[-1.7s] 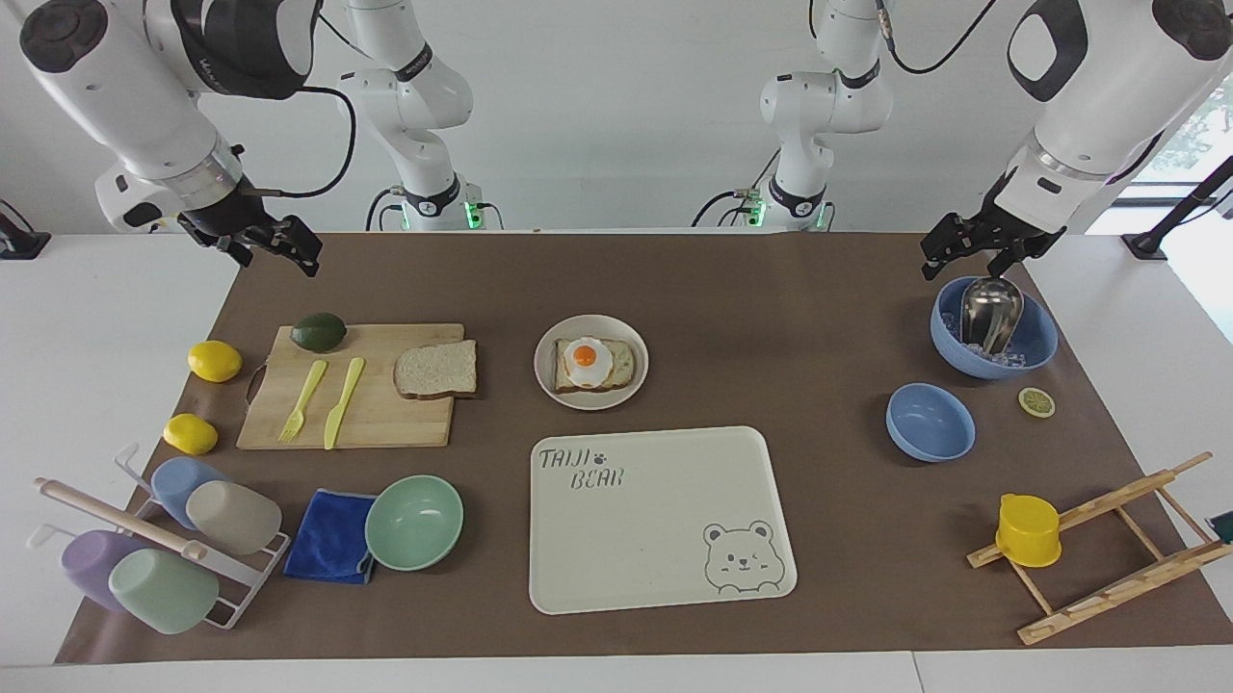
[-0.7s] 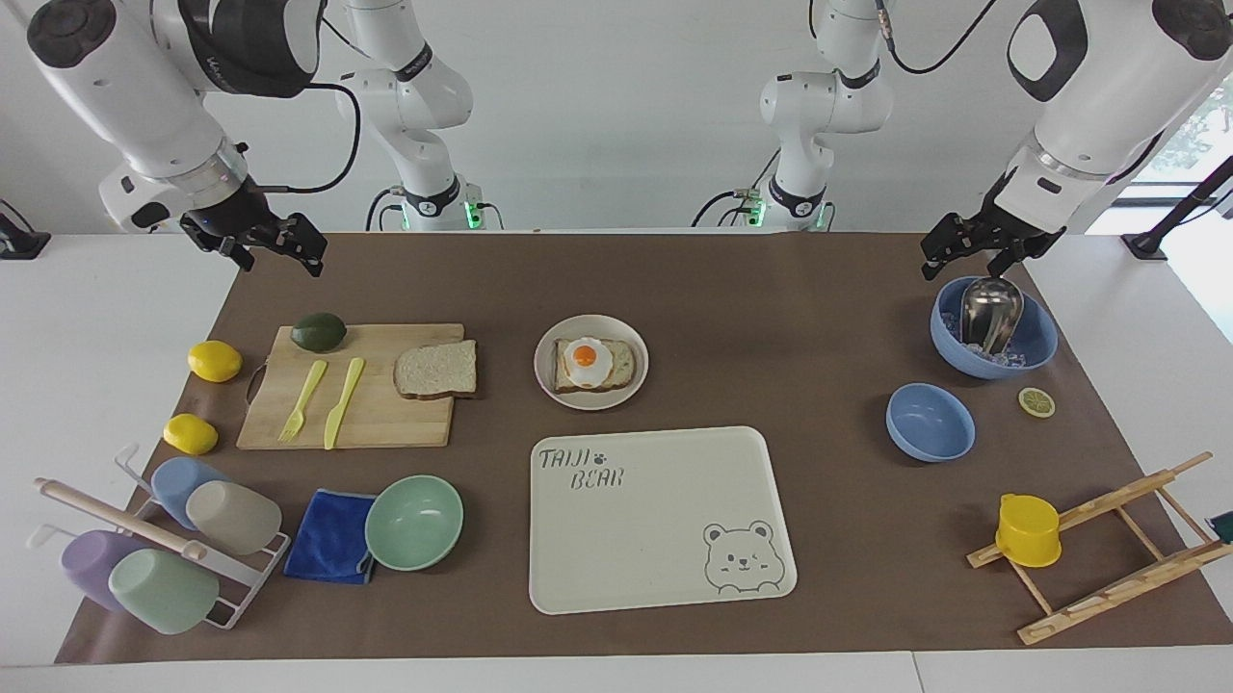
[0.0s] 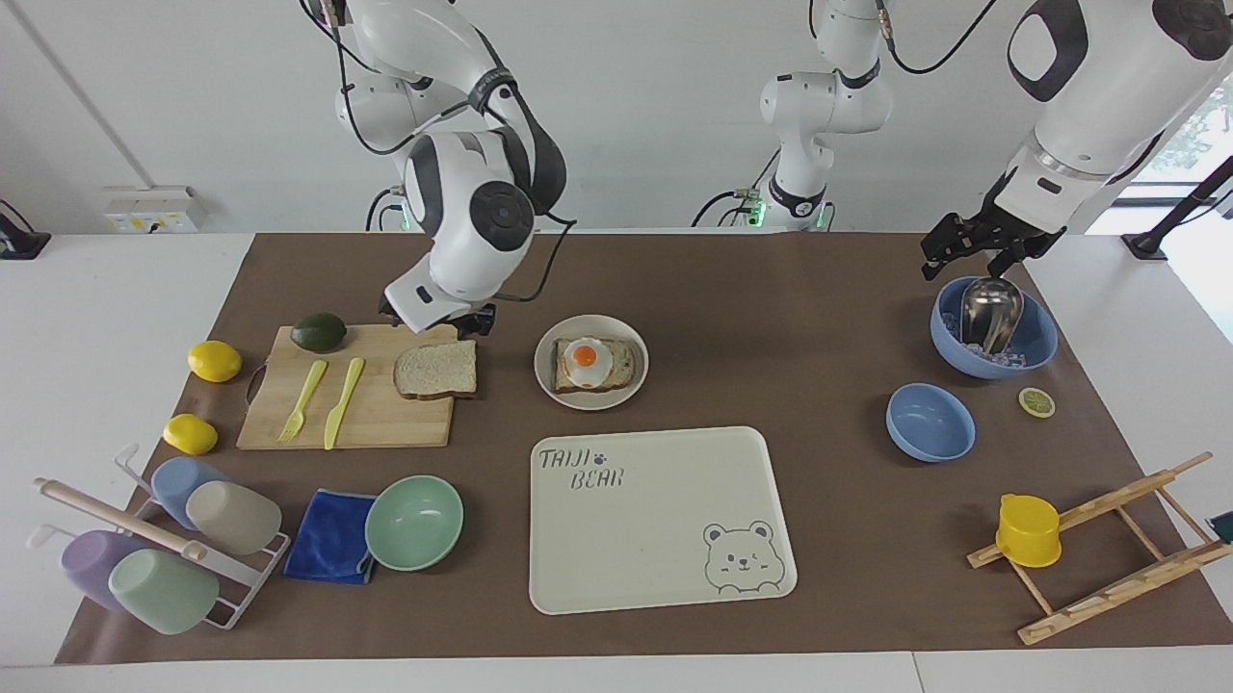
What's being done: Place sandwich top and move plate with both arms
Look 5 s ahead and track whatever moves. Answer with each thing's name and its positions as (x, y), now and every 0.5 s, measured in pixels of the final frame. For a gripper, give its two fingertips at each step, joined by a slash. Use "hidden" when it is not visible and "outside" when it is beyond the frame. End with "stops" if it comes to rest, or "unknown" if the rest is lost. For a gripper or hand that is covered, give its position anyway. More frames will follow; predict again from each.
plain bread slice: (435, 370) (435, 370) (435, 370) (435, 370) (435, 370) (435, 370) (435, 370) (432, 370) (462, 363) (511, 345) (560, 352)
robot's right gripper: (395, 320)/(454, 332) (444, 349)/(495, 360) (445, 352)/(486, 360) (451, 357)/(487, 363) (445, 356)/(481, 362) (444, 354)/(479, 360) (443, 353)/(475, 359) (451, 353)/(462, 355) (474, 343)/(480, 344) (515, 313)/(521, 315) (572, 322)/(578, 323)

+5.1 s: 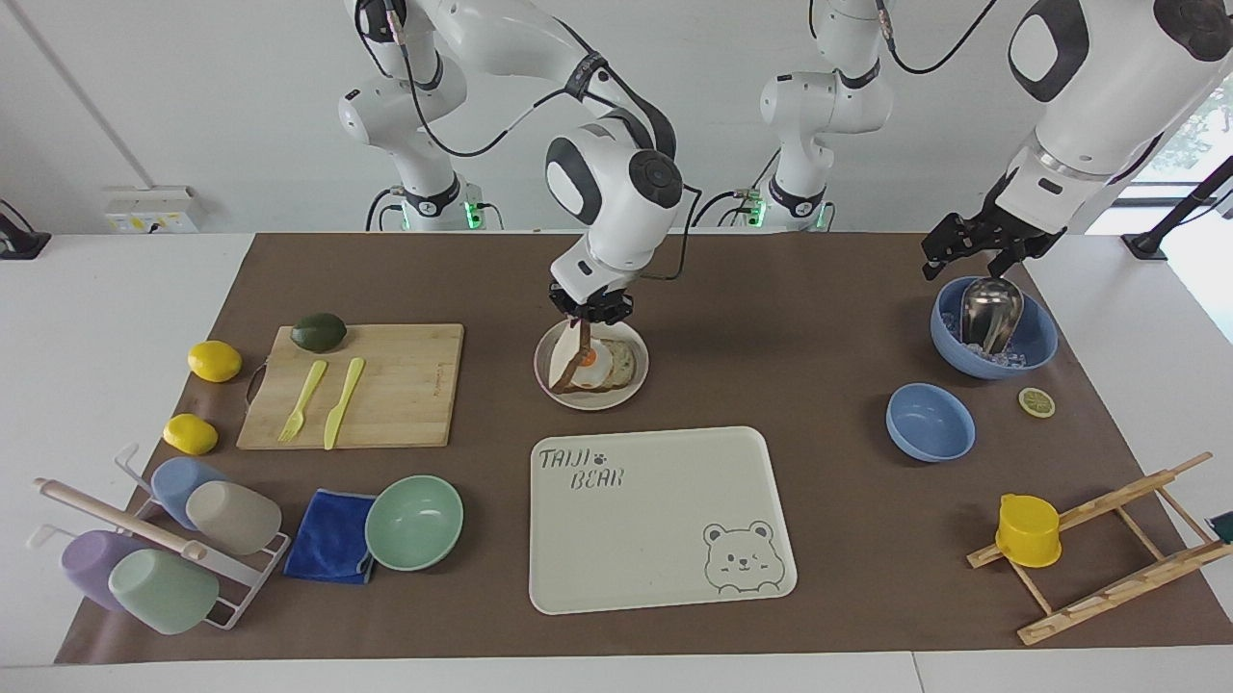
plain bread slice: (568, 354) (571, 357) (576, 360) (583, 360) (590, 362) stops
robot's left gripper: (932, 275)/(993, 273) (933, 275)/(993, 273) (933, 275)/(993, 272) (930, 283)/(990, 280) (911, 298)/(968, 295) (911, 297)/(968, 295) (866, 325)/(917, 323) (747, 373)/(796, 371) (675, 371)/(722, 373) (646, 357)/(692, 363) (633, 360)/(669, 365)
robot's right gripper: (573, 324)/(579, 325) (577, 330)/(582, 331) (583, 334)/(595, 336) (583, 336)/(612, 340) (593, 335)/(628, 339) (596, 334)/(633, 338) (465, 321)/(525, 328) (352, 270)/(415, 279) (309, 259)/(371, 266) (290, 260)/(352, 269) (282, 263)/(344, 271)

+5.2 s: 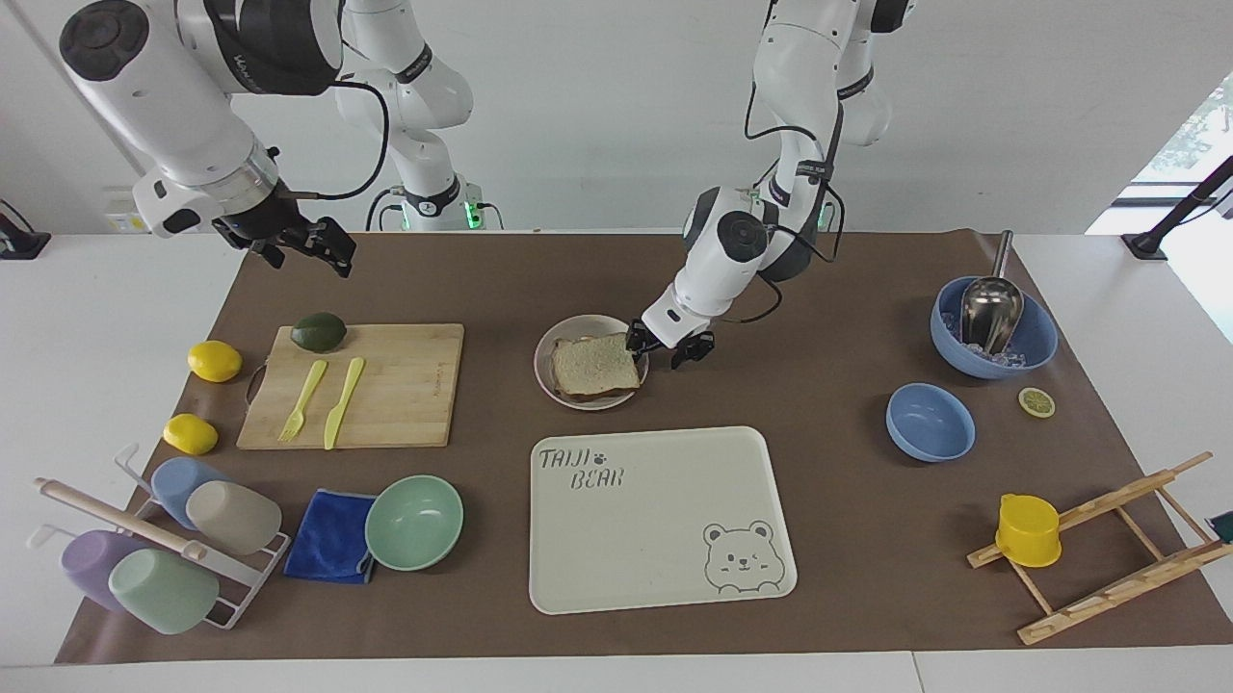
plain bread slice: (595, 364) (595, 364) (597, 366) (618, 378) (667, 407) (689, 481) (668, 498) stops
round white plate: (589, 362) (589, 362) (591, 364) (612, 374) (655, 403) (677, 473) (656, 490) stops
bread slice with fried egg: (593, 364) (593, 364) (595, 368) (614, 379) (658, 408) (677, 479) (658, 496) stops
robot's left gripper: (634, 361)/(668, 366) (639, 363)/(653, 365) (643, 363)/(644, 363) (667, 361)/(669, 361) (726, 390)/(728, 390) (741, 465)/(742, 465) (718, 478)/(719, 478) (707, 481)/(727, 481) (740, 477)/(789, 475) (864, 426)/(914, 420) (923, 366)/(977, 357)

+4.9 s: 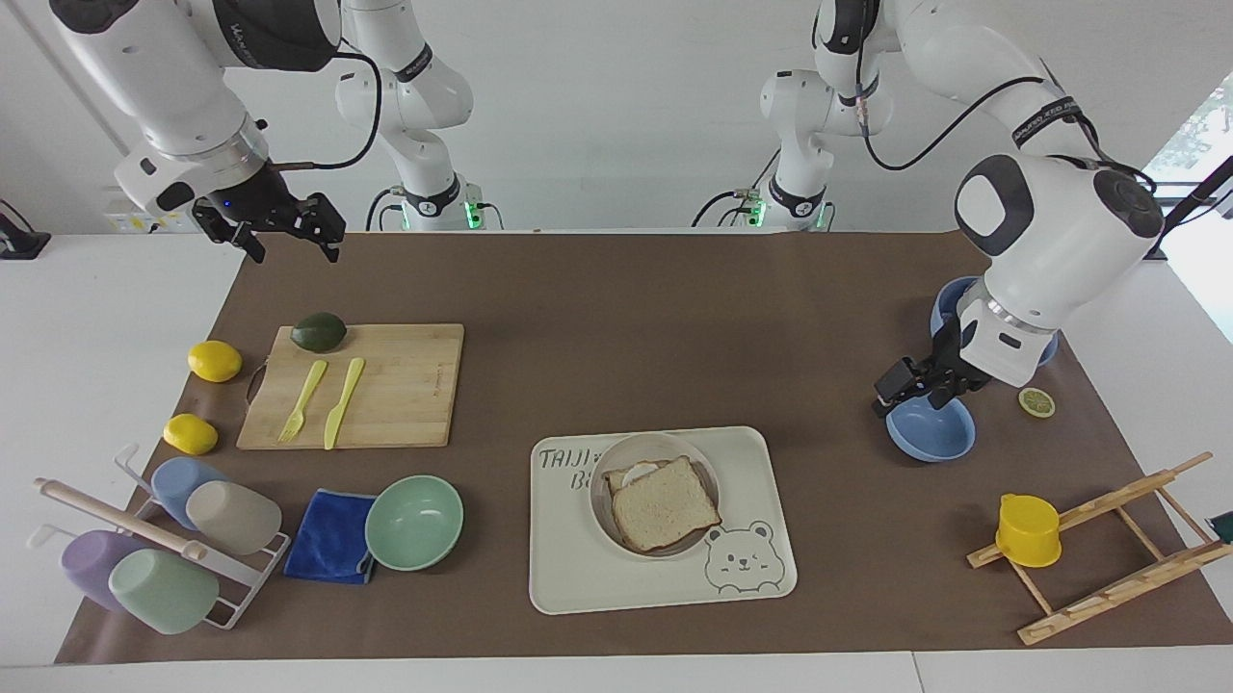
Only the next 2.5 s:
robot's left gripper: (907, 386)/(960, 378) (952, 276)/(1008, 267) (910, 232)/(969, 227) (921, 252)/(980, 248) (919, 263)/(979, 260) (929, 264)/(992, 259)

